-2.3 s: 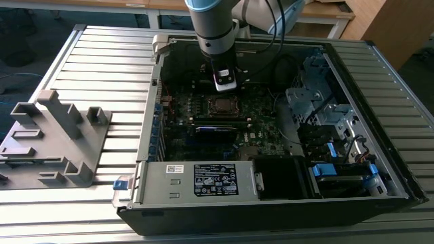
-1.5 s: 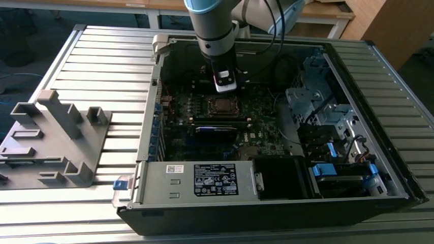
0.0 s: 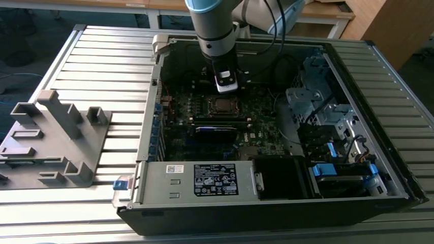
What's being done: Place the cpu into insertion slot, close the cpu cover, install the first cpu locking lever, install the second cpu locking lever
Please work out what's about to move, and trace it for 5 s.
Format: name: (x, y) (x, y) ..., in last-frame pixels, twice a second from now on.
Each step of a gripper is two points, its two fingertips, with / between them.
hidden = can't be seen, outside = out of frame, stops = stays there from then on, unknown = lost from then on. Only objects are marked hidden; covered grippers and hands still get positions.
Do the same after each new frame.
gripper: (230, 95)/(230, 95) (231, 95)/(230, 95) (231, 95)/(231, 95) (231, 94)/(231, 94) (231, 92)/(231, 92) (231, 89)/(231, 89) (232, 87)/(232, 87) (232, 87)/(232, 87) (229, 88)/(229, 88) (224, 88)/(224, 88) (223, 89)/(223, 89)

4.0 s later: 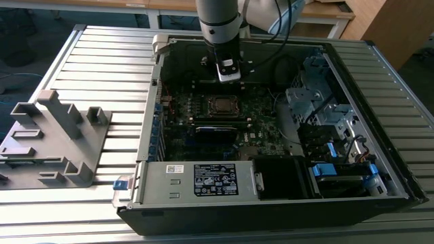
gripper: (229, 88)/(229, 88) (224, 88)/(224, 88) (223, 89)/(223, 89) (223, 91)/(223, 91) stops

